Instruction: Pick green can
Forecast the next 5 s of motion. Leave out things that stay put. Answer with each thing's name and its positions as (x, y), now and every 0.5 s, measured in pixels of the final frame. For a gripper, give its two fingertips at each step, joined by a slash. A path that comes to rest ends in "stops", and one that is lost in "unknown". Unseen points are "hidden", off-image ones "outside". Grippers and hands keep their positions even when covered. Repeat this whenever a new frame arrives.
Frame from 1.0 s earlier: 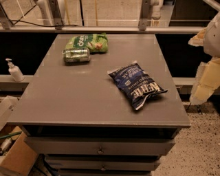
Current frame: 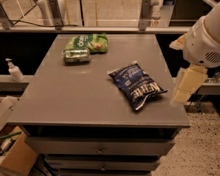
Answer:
robot gripper: (175, 104)/(170, 46) (151, 102)/(149, 48) (126, 100)/(128, 51) (124, 98)/(125, 50) (118, 93)/(119, 47) (107, 85)/(109, 43) (97, 80)/(98, 40) (89, 76)/(90, 37) (84, 73)/(84, 36) (81, 73)/(82, 37) (80, 68)/(81, 42)

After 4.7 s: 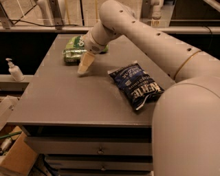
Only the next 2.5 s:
green can: (76, 55) (76, 56) (77, 56) (79, 56) (81, 54) (77, 43)
robot gripper: (80, 73)/(81, 38) (79, 66)/(80, 45) (81, 64)/(82, 47) (84, 64)/(85, 47) (85, 61)/(87, 45) (82, 53)/(85, 36)

